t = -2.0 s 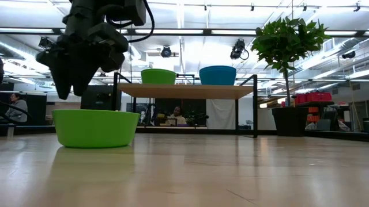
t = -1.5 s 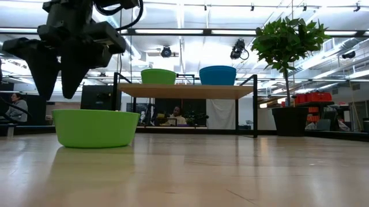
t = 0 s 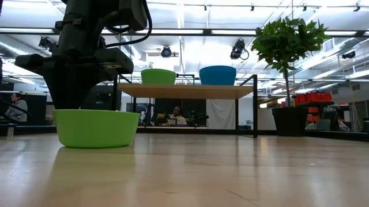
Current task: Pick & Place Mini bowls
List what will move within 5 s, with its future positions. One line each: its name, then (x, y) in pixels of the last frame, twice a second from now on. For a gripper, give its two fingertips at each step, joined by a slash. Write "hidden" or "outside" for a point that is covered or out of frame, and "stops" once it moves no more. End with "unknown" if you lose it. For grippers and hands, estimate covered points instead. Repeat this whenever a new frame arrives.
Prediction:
green plastic bowl: (96, 128) (91, 129) (91, 128) (97, 103) (125, 68) (149, 40) (163, 28) (165, 37) (168, 47) (167, 56) (161, 62)
robot's left gripper: (61, 117)/(69, 117) (64, 117)/(64, 117) (67, 115)/(67, 115) (74, 92)/(74, 92) (100, 67)/(100, 67) (140, 37)/(140, 37) (143, 27)/(143, 27) (148, 29)/(148, 29) (153, 46)/(153, 46) (152, 59)/(152, 59) (146, 62)/(146, 62)

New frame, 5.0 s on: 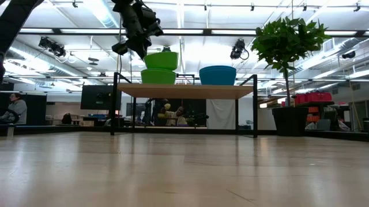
green plastic bowl: (161, 62) (160, 63) (159, 65) (158, 68) (158, 69) (158, 71) stops
robot's left gripper: (146, 62)/(146, 62) (145, 63)/(145, 63) (145, 64)/(145, 64) (143, 66)/(143, 66) (144, 69)/(144, 69) (142, 70)/(146, 68) (141, 66)/(145, 63) (140, 56)/(143, 52) (152, 52)/(154, 50) (151, 52)/(151, 51) (156, 51)/(156, 51)

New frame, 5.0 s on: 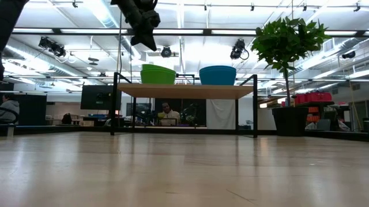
robot's left gripper: (156, 51)/(156, 51) (166, 44)/(166, 44) (162, 40)/(162, 40) (154, 52)/(154, 52) (149, 64)/(149, 64) (147, 69)/(147, 69) (147, 69)/(147, 69) (152, 50)/(152, 50) (158, 36)/(158, 36) (168, 14)/(168, 14) (153, 21)/(153, 21)

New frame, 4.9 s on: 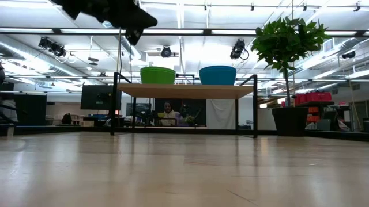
robot's left gripper: (156, 21)/(156, 21) (141, 30)/(141, 30) (119, 33)/(119, 33) (110, 26)/(110, 26) (104, 19)/(103, 19) (96, 21)/(96, 21) (91, 19)/(91, 19) (87, 34)/(87, 34) (78, 36)/(78, 36) (80, 40)/(80, 40) (82, 38)/(79, 36)

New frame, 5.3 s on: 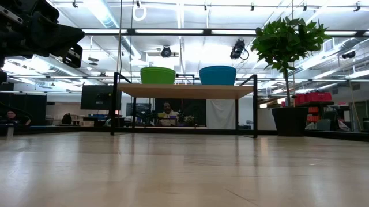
robot's right gripper: outside outside outside outside outside outside outside outside outside outside (296, 15)/(294, 17)

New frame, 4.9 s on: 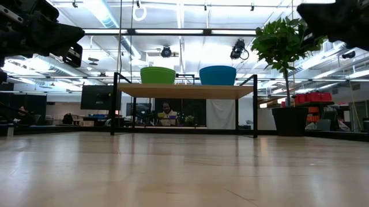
robot's right gripper: (298, 8)/(296, 9) (292, 39)/(290, 40) (294, 51)/(292, 52) (293, 49)/(292, 50) (293, 41)/(292, 42) (293, 49)/(292, 50) stops

